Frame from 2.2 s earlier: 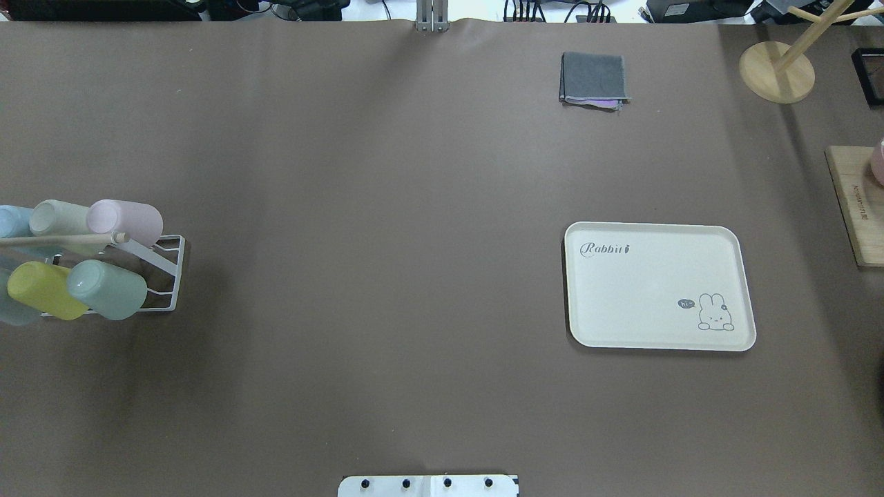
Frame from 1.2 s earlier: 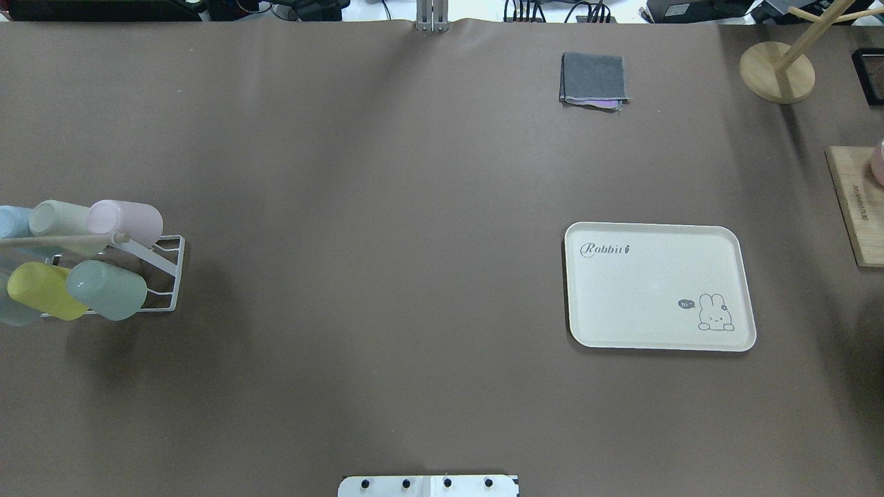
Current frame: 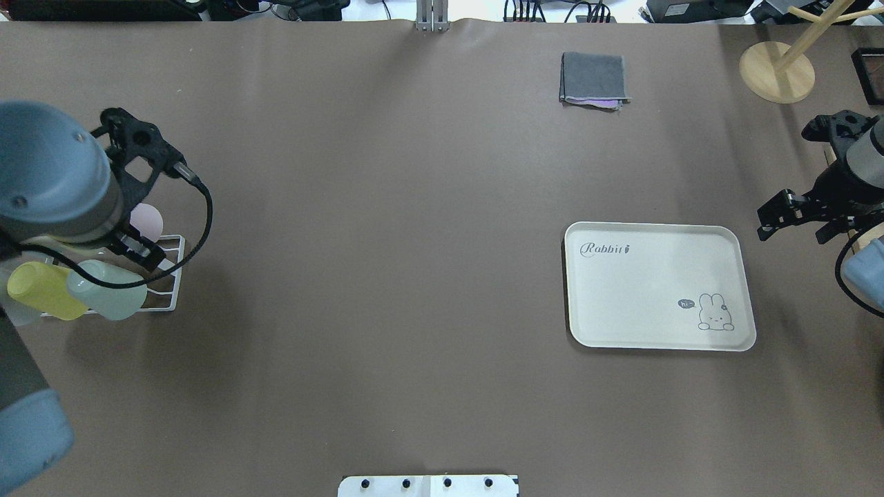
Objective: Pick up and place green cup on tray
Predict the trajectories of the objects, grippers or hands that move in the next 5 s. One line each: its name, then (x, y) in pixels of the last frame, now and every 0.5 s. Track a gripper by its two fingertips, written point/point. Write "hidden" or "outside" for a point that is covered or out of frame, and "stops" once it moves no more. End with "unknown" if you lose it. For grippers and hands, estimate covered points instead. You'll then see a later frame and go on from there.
robot's left gripper: (74, 210)/(137, 254) (104, 243)/(136, 303) (126, 291)/(123, 348) (162, 296)/(127, 347) (169, 290)/(129, 329) (166, 294)/(120, 335) (157, 296)/(109, 335) (144, 274)/(92, 311) (143, 269)/(92, 305) (140, 273)/(90, 307) (131, 274)/(80, 309)
robot's right gripper: (762, 237)/(817, 240) (746, 251)/(799, 254) (730, 274)/(776, 274) (724, 282)/(762, 281) (730, 285)/(756, 284) (733, 288)/(759, 288) (735, 289)/(754, 289) (740, 291)/(756, 292) (744, 293)/(756, 293) (748, 293)/(751, 293) (746, 291)/(749, 291)

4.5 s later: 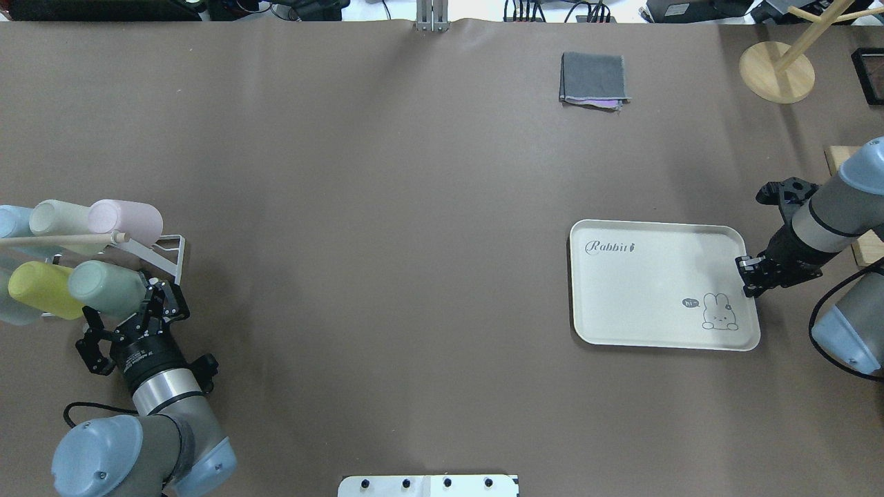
green cup: (108, 289) (105, 290) (105, 290) (106, 288) (106, 287) (106, 287) (104, 284) (101, 283) (97, 278) (83, 270) (70, 259)
white rabbit tray: (664, 284) (661, 282) (659, 277) (658, 274) (648, 267) (602, 245) (523, 240) (459, 258) (412, 274) (394, 289) (386, 300)
robot's left gripper: (141, 273)/(90, 307) (131, 274)/(80, 309) (131, 274)/(81, 308) (131, 268)/(81, 301) (133, 267)/(88, 298) (133, 267)/(89, 297) (130, 267)/(93, 293) (129, 265)/(93, 290) (126, 260)/(89, 286) (117, 253)/(78, 279) (105, 242)/(63, 269)
robot's right gripper: (748, 293)/(751, 293) (746, 291)/(749, 291) (749, 282)/(751, 282) (753, 282)/(755, 282) (746, 274)/(749, 274) (699, 247)/(702, 247) (615, 237)/(617, 237) (543, 255)/(546, 255) (510, 278)/(512, 278) (490, 289)/(492, 289) (480, 297)/(483, 297)

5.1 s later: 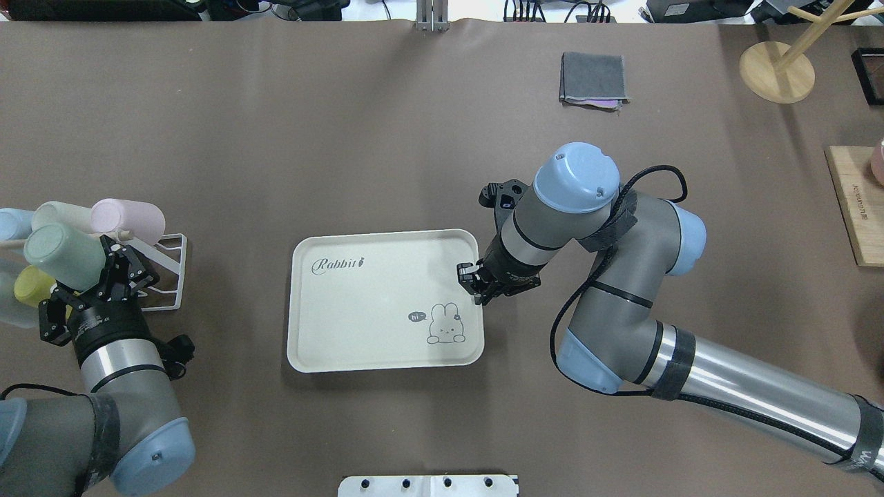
green cup: (68, 257) (98, 244) (132, 228) (169, 210) (214, 207) (266, 205) (292, 214) (319, 224) (344, 224) (365, 235) (375, 242)
robot's left gripper: (104, 241)/(62, 268) (128, 233)/(89, 262) (179, 204)/(152, 239) (203, 191)/(189, 228) (241, 183)/(241, 224) (286, 176)/(297, 215) (306, 181)/(327, 216) (313, 202)/(339, 232) (339, 200)/(368, 228) (360, 217)/(389, 241) (372, 224)/(400, 247)
robot's right gripper: (480, 298)/(482, 298) (481, 300)/(483, 300) (474, 288)/(503, 291) (520, 244)/(568, 250) (593, 207)/(640, 207) (711, 204)/(760, 195) (808, 221)/(859, 210) (871, 230)/outside outside outside outside

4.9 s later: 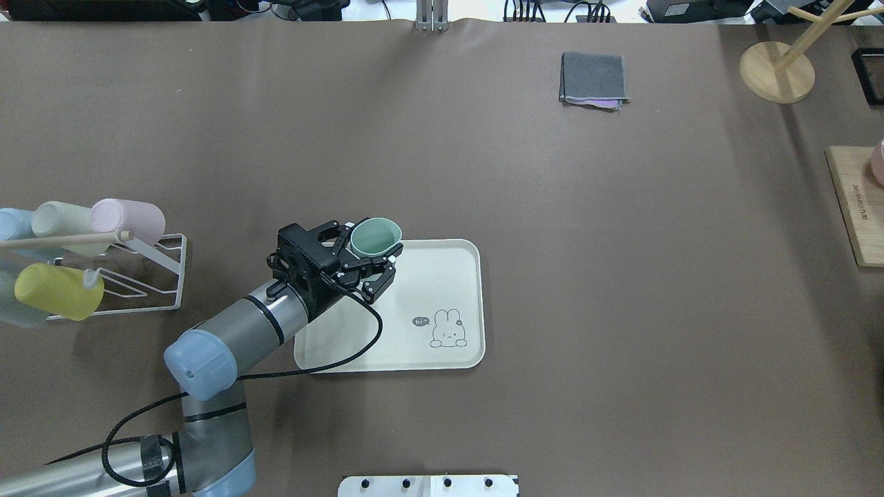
green cup: (374, 242) (380, 248) (377, 257) stops
robot's left gripper: (371, 224)/(399, 247) (378, 230)/(407, 253) (375, 240)/(402, 262) (375, 242)/(402, 264) (375, 242)/(402, 264) (375, 241)/(403, 265) stops

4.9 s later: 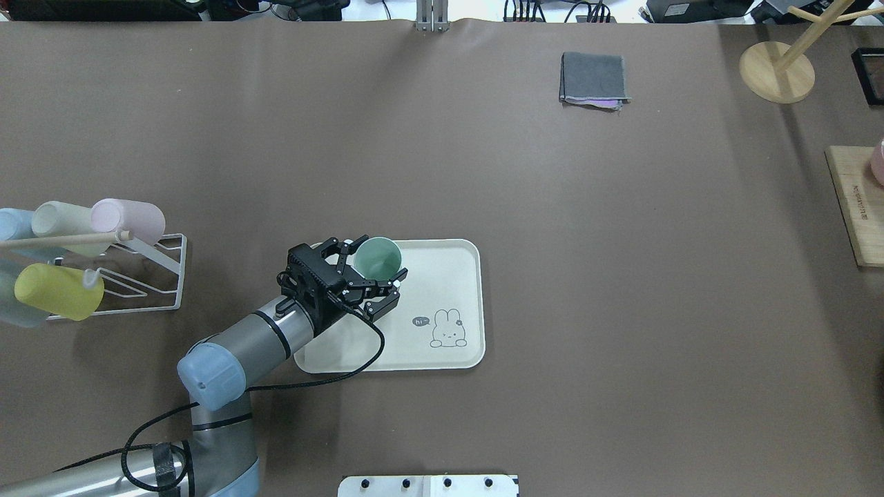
robot's left gripper: (370, 241)/(404, 271) (371, 238)/(409, 271) (376, 223)/(415, 258) (366, 176)/(409, 212) (304, 123)/(349, 153) (188, 77)/(238, 94) (54, 41)/(108, 49) outside/(19, 44) outside outside outside

